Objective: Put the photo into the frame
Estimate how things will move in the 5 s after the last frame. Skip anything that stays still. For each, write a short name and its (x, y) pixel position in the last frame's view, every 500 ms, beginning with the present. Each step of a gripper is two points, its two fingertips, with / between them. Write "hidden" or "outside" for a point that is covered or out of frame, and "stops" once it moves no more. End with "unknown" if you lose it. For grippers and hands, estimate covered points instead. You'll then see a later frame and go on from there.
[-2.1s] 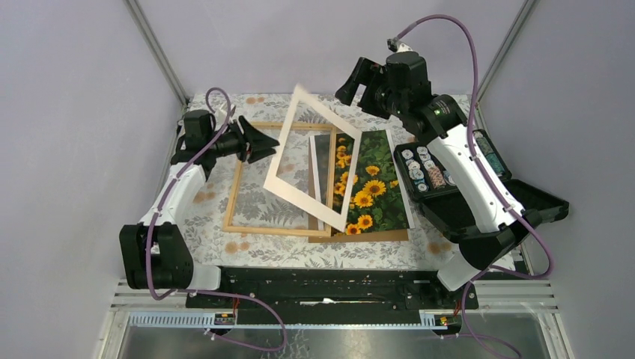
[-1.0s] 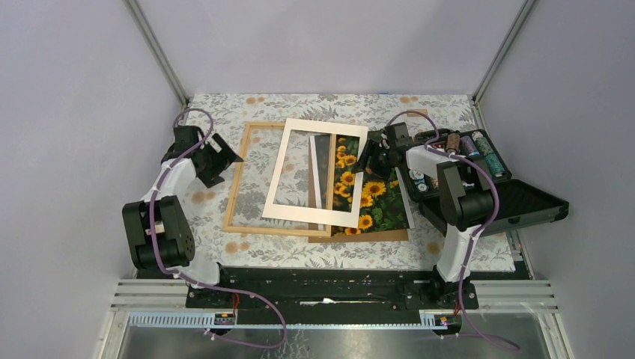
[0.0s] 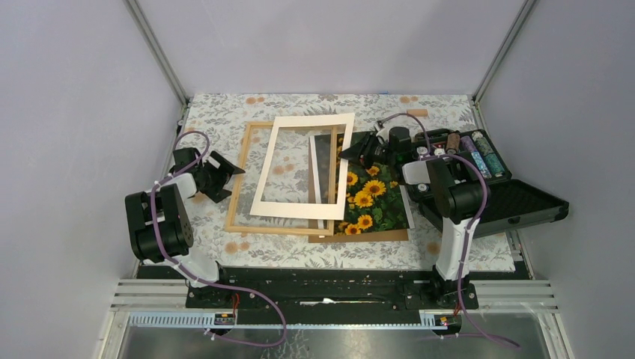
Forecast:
white mat border: (304, 167) (301, 172) (300, 172) (290, 173) (290, 174) (296, 176) (298, 176) (271, 174) stops
wooden picture frame: (286, 177) (287, 176) (289, 176) (289, 176) (291, 176) (296, 176) (298, 176) (271, 174) stops
robot's left gripper: (232, 192)/(244, 171) (234, 191)/(245, 171) (235, 191)/(246, 171) (235, 190)/(246, 171) (235, 191)/(246, 171) (220, 187)/(234, 166) (237, 181)/(255, 165) (266, 182)/(287, 171) (314, 212)/(336, 207) (299, 228)/(316, 217) (264, 197)/(279, 186)
robot's right gripper: (338, 155)/(340, 158) (335, 165)/(335, 165) (335, 165)/(335, 165) (320, 164)/(320, 164) (315, 164)/(317, 165) (322, 167)/(339, 172) (338, 173)/(353, 177) (309, 173)/(324, 176) (370, 200)/(395, 203) (338, 225)/(359, 218) (326, 241)/(335, 224)

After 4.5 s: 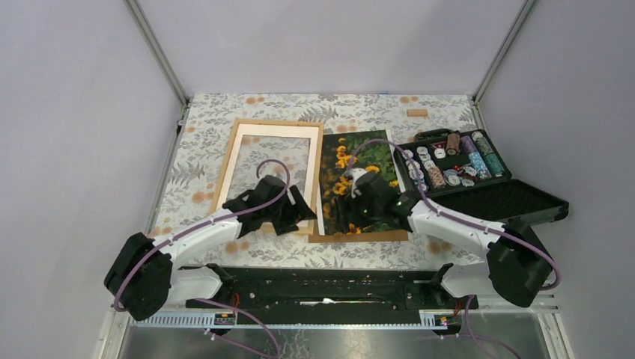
white mat border: (270, 174) (270, 174) (270, 174) (270, 174) (270, 174) (270, 174) (270, 174) (261, 169) (239, 167) (261, 179) (317, 184)
wooden picture frame: (270, 174) (270, 174) (270, 174) (270, 174) (270, 174) (270, 174) (270, 174) (261, 169) (239, 167) (261, 179) (317, 184)
sunflower photo: (360, 181) (360, 181) (360, 181) (360, 181) (360, 181) (360, 181) (360, 181) (359, 182) (350, 185) (345, 173) (374, 134)
robot's left gripper: (298, 226)/(315, 215) (264, 197)/(278, 186) (259, 196)/(272, 184) (262, 195)/(276, 181) (301, 167)/(312, 163) (313, 164)/(322, 164) (313, 167)/(318, 168) (307, 163)/(307, 163) (280, 146)/(280, 146) (307, 165)/(308, 165) (341, 177)/(348, 173)
robot's right gripper: (336, 227)/(356, 219) (325, 241)/(334, 223) (320, 238)/(323, 225) (320, 227)/(320, 226) (321, 230)/(321, 230) (322, 232)/(322, 232) (322, 232)/(322, 232) (321, 230)/(321, 230) (312, 209)/(312, 209) (364, 151)/(364, 151) (385, 124)/(385, 124)

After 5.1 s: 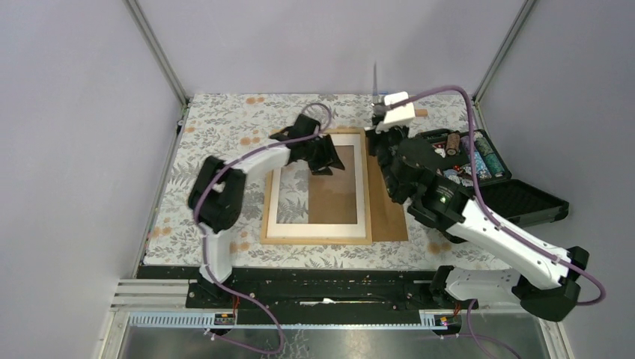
wooden picture frame: (317, 184) (317, 184) (317, 184) (317, 184) (317, 184) (317, 184) (317, 184) (317, 184) (315, 184) (298, 180) (272, 176)
sunflower photo: (375, 119) (304, 137) (319, 136) (331, 173) (320, 181) (319, 182) (318, 183) (318, 184) (315, 184) (298, 180) (272, 176)
robot's left gripper: (332, 171)/(343, 166) (248, 134)/(264, 127) (243, 141)/(262, 134) (254, 155)/(272, 147) (263, 164)/(281, 157) (260, 165)/(280, 159) (269, 194)/(289, 187) (272, 220)/(295, 214) (269, 184)/(293, 177) (264, 184)/(288, 177) (295, 201)/(317, 196)
robot's right gripper: (374, 114)/(374, 114) (279, 100)/(279, 100) (356, 100)/(356, 100) (380, 169)/(380, 170) (349, 191)/(364, 194) (351, 215)/(373, 214) (354, 218)/(369, 217) (336, 220)/(353, 221) (353, 198)/(377, 200) (316, 189)/(334, 189) (359, 196)/(382, 198)

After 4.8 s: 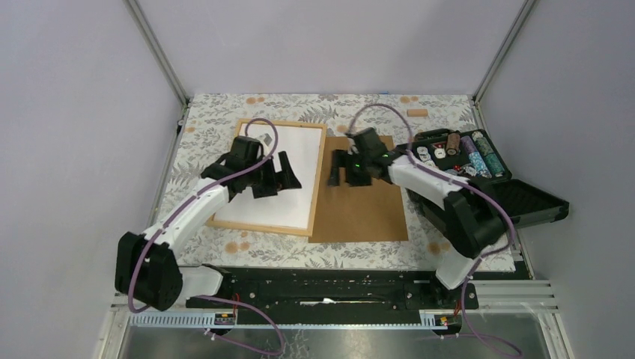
wooden picture frame: (272, 176) (272, 176) (272, 176) (253, 172) (243, 171) (243, 171) (243, 171) (243, 171) (242, 170) (237, 170) (233, 170)
sunflower photo: (272, 176) (272, 176) (272, 176) (253, 172) (243, 171) (243, 171) (243, 171) (243, 171) (242, 170) (237, 170) (233, 170)
brown backing board: (354, 187) (354, 187) (354, 187) (354, 187) (354, 187) (354, 187) (354, 187) (355, 187) (353, 187) (339, 186) (326, 185)
robot's left gripper: (278, 192)/(301, 185) (309, 202)/(330, 200) (301, 185)/(319, 186) (274, 180)/(291, 178) (294, 188)/(317, 184) (310, 205)/(333, 199) (309, 206)/(331, 199) (308, 204)/(330, 197) (310, 205)/(330, 195) (311, 195)/(329, 183) (292, 206)/(315, 198)
robot's right gripper: (328, 184)/(349, 184) (377, 207)/(402, 211) (381, 200)/(404, 206) (377, 198)/(400, 205) (380, 193)/(403, 200) (380, 195)/(405, 200) (379, 198)/(405, 201) (379, 199)/(404, 201) (376, 199)/(401, 201) (352, 196)/(375, 200) (350, 197)/(371, 203)

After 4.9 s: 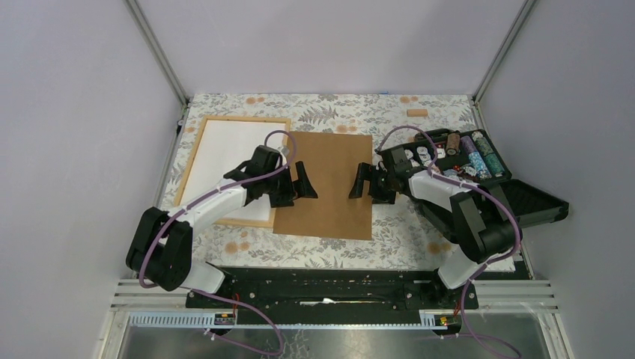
robot's left gripper: (294, 203)/(316, 195) (291, 221)/(314, 214) (289, 219)/(313, 214) (292, 218)/(316, 213) (295, 223)/(320, 219) (275, 225)/(302, 221) (272, 232)/(298, 227) (279, 231)/(305, 226) (281, 233)/(307, 226) (283, 233)/(308, 226) (289, 233)/(313, 225)
robot's right gripper: (350, 197)/(371, 202) (347, 198)/(368, 206) (351, 193)/(373, 200) (340, 206)/(363, 208) (354, 210)/(377, 213) (362, 210)/(387, 213) (360, 215)/(385, 219) (353, 214)/(376, 219) (355, 214)/(377, 223) (357, 207)/(378, 217) (361, 196)/(381, 207)

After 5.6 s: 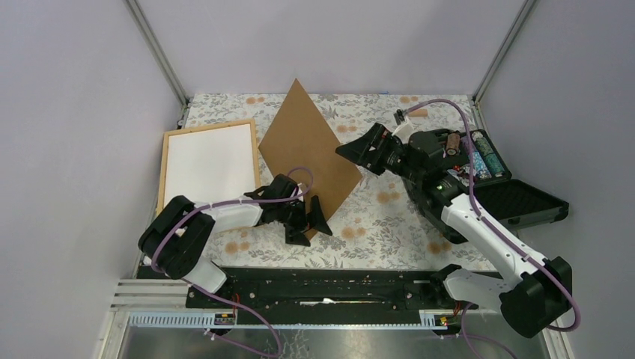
wooden picture frame: (209, 178) (209, 178) (209, 178) (209, 178) (209, 178) (211, 178) (225, 179) (268, 186) (279, 189) stops
sunflower photo: (209, 178) (209, 178) (209, 178) (209, 178) (209, 178) (211, 178) (225, 179) (268, 186) (279, 189) stops
brown backing board: (309, 159) (309, 156) (317, 154) (330, 153) (342, 154) (347, 158) (354, 159) (375, 157) (372, 149) (334, 135) (303, 130)
robot's left gripper: (311, 243)/(332, 233) (315, 242)/(334, 232) (314, 239)/(334, 231) (286, 211)/(309, 203) (257, 177)/(279, 164) (252, 176)/(275, 164) (268, 174)/(289, 163) (322, 187)/(344, 179) (312, 169)/(333, 161) (230, 165)/(251, 148) (218, 196)/(233, 174)
robot's right gripper: (336, 151)/(349, 158) (327, 181)/(344, 189) (339, 173)/(345, 174) (353, 174)/(353, 174) (371, 179)/(371, 179) (376, 183)/(376, 183) (382, 182)/(382, 182) (406, 171)/(406, 171) (407, 156)/(407, 156) (367, 134)/(367, 134) (337, 129)/(337, 129)

